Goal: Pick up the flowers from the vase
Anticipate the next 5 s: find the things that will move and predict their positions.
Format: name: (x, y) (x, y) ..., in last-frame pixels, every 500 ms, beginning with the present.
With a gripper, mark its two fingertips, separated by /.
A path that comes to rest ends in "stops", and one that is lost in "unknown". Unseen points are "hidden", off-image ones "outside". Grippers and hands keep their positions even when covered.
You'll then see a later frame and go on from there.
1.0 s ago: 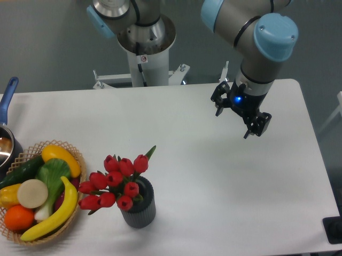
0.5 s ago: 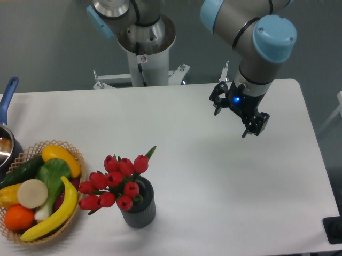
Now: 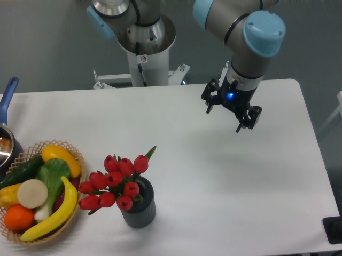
red tulip bouquet: (116, 183) (116, 183) (116, 183) (116, 183) (115, 183) (112, 183) (109, 182) (109, 178) (105, 163) (112, 145) (126, 129)
gripper: (237, 128)/(210, 112) (210, 148)/(182, 131) (173, 167)/(147, 146) (151, 187)/(127, 162) (149, 197)/(125, 170) (137, 201)/(115, 172) (120, 187)/(120, 187) (120, 180)/(120, 180) (110, 163)/(110, 163) (112, 150)/(112, 150) (129, 135)/(129, 135)

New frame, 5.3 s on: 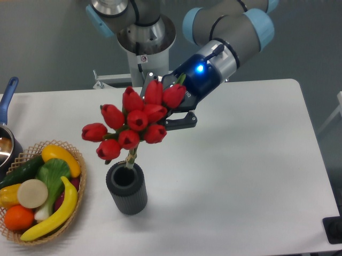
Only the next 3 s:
red tulip bouquet: (134, 119) (173, 124) (209, 132) (228, 154) (224, 166) (219, 168) (220, 167)
gripper: (136, 128)/(136, 128) (160, 122)/(160, 122) (212, 139)/(212, 139) (230, 150)/(230, 150) (221, 156)/(221, 156) (225, 153)/(225, 153) (225, 151)/(225, 151)

